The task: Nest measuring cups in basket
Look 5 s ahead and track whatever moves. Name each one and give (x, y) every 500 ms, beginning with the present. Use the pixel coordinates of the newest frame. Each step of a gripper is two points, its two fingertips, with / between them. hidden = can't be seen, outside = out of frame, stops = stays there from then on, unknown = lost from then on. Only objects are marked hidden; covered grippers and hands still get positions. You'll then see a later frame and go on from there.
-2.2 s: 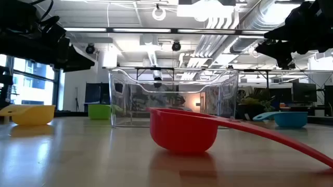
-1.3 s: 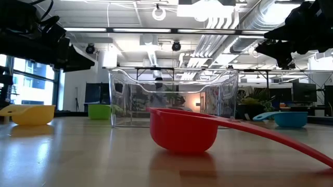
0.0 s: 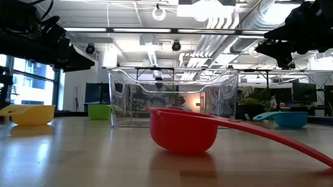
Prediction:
robot's left gripper: (93, 70)/(97, 66) (93, 70)/(97, 66) (93, 70)/(97, 66) (93, 70)/(97, 66) (93, 69)/(97, 65) (94, 65)/(98, 61) (93, 40)/(96, 35) (95, 37)/(99, 33) (99, 54)/(103, 55) (109, 57)/(113, 55) (119, 43)/(122, 38)
robot's right gripper: (263, 37)/(256, 51) (263, 38)/(256, 51) (263, 37)/(256, 51) (263, 37)/(256, 51) (263, 37)/(256, 50) (263, 37)/(256, 51) (263, 37)/(256, 51) (262, 38)/(255, 51) (260, 29)/(254, 44) (259, 16)/(253, 31) outside/(252, 12)

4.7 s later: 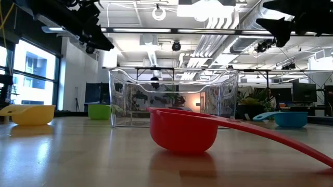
robot's left gripper: (114, 51)/(117, 48) (121, 40)/(123, 35) (118, 27)/(117, 19) (111, 26)/(110, 18) (109, 33)/(109, 26) (108, 34)/(109, 28) stops
robot's right gripper: (262, 5)/(255, 20) outside/(244, 5) outside outside/(190, 4) (179, 11)/(184, 19) (187, 30)/(194, 35) (202, 53)/(208, 56) (215, 65)/(222, 68) (238, 69)/(244, 72) (263, 70)/(267, 72) (278, 62)/(283, 66)

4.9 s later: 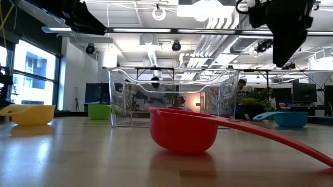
robot's right gripper: (276, 64)/(280, 68) (278, 49)/(283, 59) (267, 44)/(272, 54) (276, 62)/(282, 65) (279, 79)/(285, 77) (291, 98)/(293, 90) (302, 97)/(292, 88) (316, 98)/(303, 91) (305, 96)/(297, 92) (300, 104)/(293, 100) (298, 118)/(292, 111)

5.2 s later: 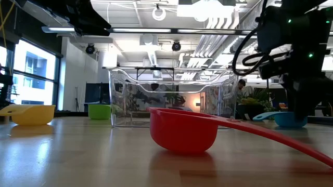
blue measuring cup: (287, 118) (287, 118) (287, 118) (290, 117) (293, 116) (296, 111) (299, 96) (299, 72) (297, 56) (306, 83) (302, 102)
robot's right gripper: (296, 122)/(291, 114) (298, 124)/(294, 118) (300, 123)/(298, 121) (300, 122)/(299, 122) (300, 122)/(300, 122) (300, 118)/(300, 118) (308, 103)/(308, 103) (298, 67)/(298, 67) (305, 54)/(305, 54) (327, 88)/(327, 88) (319, 108)/(319, 108)

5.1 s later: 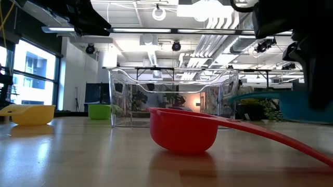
blue measuring cup: (301, 105) (293, 106) (286, 108) (288, 115) (295, 123) (295, 123) (294, 123) (299, 125) stops
robot's left gripper: (112, 35)/(113, 28) (112, 35)/(113, 28) (112, 35)/(113, 28) (112, 35)/(113, 28) (112, 35)/(113, 28) (112, 35)/(113, 28) (112, 35)/(113, 28) (112, 35)/(113, 28) (108, 44)/(110, 40) (106, 52)/(109, 49) (108, 62)/(111, 60)
robot's right gripper: (314, 111)/(314, 111) (304, 112)/(303, 112) (289, 112)/(288, 112) (297, 118)/(296, 118) (307, 131)/(306, 131) (308, 132)/(304, 130) (301, 107)/(294, 108) (291, 84)/(285, 86) (248, 54)/(247, 54) (213, 40)/(213, 41) (207, 38)/(208, 40)

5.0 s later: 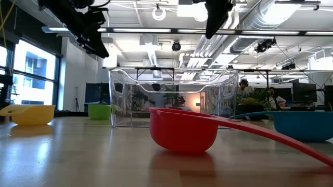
robot's left gripper: (108, 62)/(111, 60) (106, 76)/(109, 74) (102, 93)/(104, 92) (101, 94)/(97, 94) (98, 98)/(94, 99) (98, 106)/(95, 107) (100, 106)/(98, 107) (101, 106)/(99, 106) (100, 113)/(98, 113) (100, 114)/(98, 115) (99, 115)/(99, 115)
robot's right gripper: (207, 38)/(208, 40) (203, 42)/(204, 45) stops

